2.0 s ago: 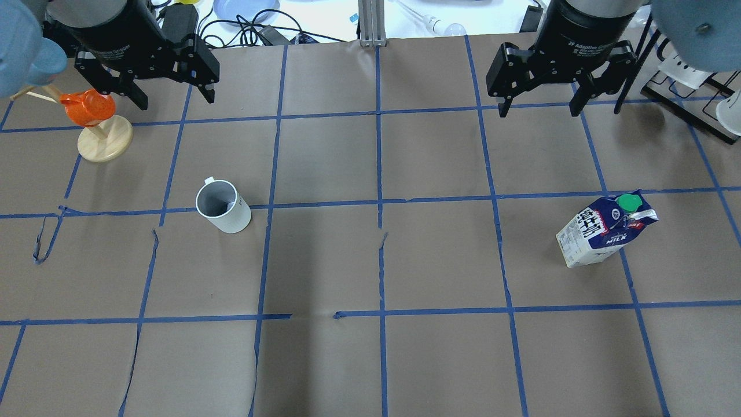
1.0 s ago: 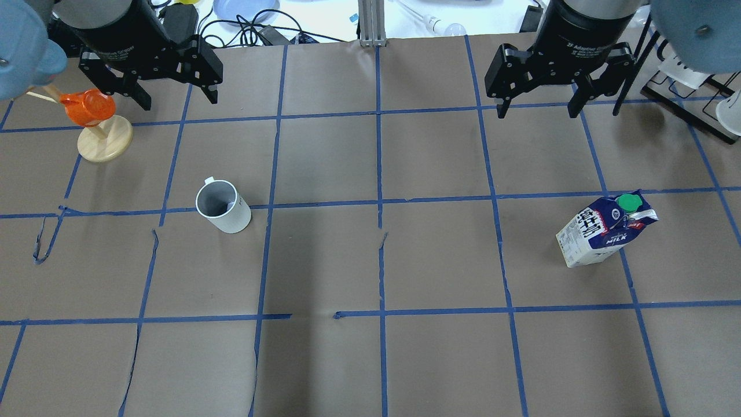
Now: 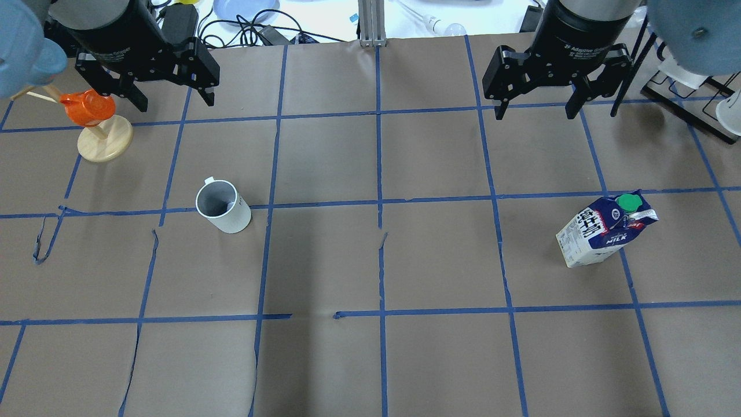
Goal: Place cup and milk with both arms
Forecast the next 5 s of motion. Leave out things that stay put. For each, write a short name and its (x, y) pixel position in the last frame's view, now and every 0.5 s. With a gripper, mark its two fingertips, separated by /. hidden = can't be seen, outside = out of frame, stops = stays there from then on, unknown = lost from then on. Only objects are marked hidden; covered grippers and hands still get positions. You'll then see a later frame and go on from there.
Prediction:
white mug: (223, 206) (223, 206) (223, 206) (223, 206) (223, 206) (223, 206) (223, 206) (226, 206) (240, 198) (308, 200) (349, 213)
robot's left gripper: (148, 107)/(209, 101) (144, 109)/(205, 102) (142, 109)/(204, 103) (143, 110)/(204, 104) (137, 152)/(191, 147) (159, 187)/(203, 184) (175, 203)/(216, 200) (199, 208)/(217, 206) (218, 201)/(220, 201) (289, 199)/(291, 199) (337, 219)/(339, 218)

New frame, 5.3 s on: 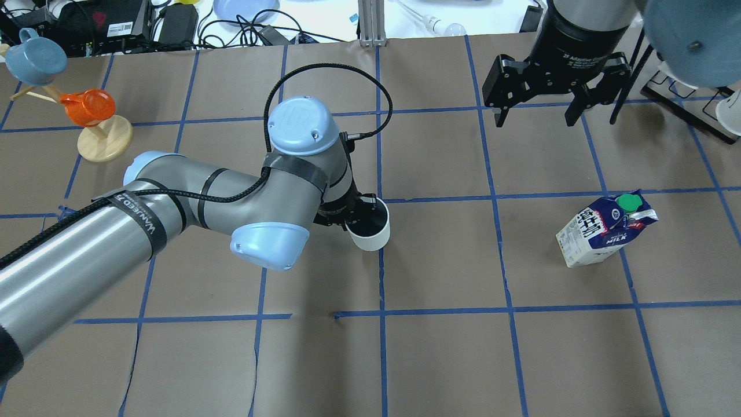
blue and white milk carton: (603, 229) (603, 229) (603, 229) (603, 229) (603, 229) (603, 229) (586, 209) (569, 187) (514, 188) (447, 197) (433, 208)
robot's left gripper: (348, 224)/(350, 224) (355, 224)/(360, 224) (343, 207)/(370, 202) (273, 163)/(317, 159) (163, 118)/(217, 116) (147, 108)/(202, 106) (141, 106)/(200, 104) (137, 105)/(197, 102) stops
robot's right gripper: (501, 120)/(565, 120) (501, 120)/(565, 120) (519, 118)/(582, 116) (586, 140)/(644, 137) (610, 189)/(663, 185) (598, 214)/(646, 211) (607, 215)/(630, 213) (592, 181)/(613, 180) (501, 161)/(523, 162) (440, 183)/(461, 185) (425, 195)/(446, 196)

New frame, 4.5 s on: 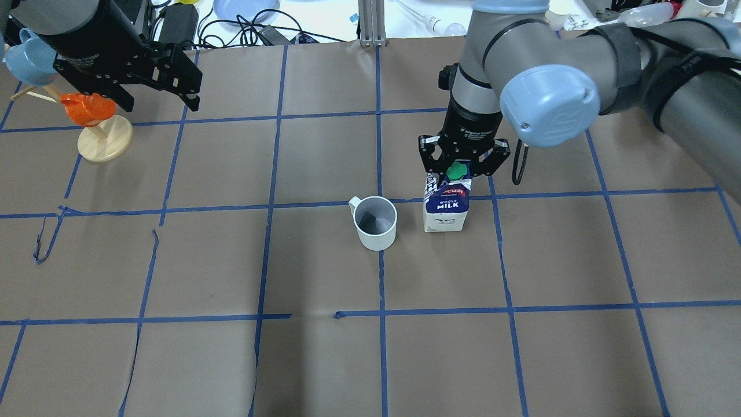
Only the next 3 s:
blue and white milk carton: (447, 197) (433, 207) stops
robot's right gripper: (441, 183)/(462, 184) (425, 195)/(446, 196) (422, 197)/(448, 198) (420, 167)/(470, 168) (459, 110)/(517, 108) (511, 112)/(574, 107) (511, 118)/(575, 113)

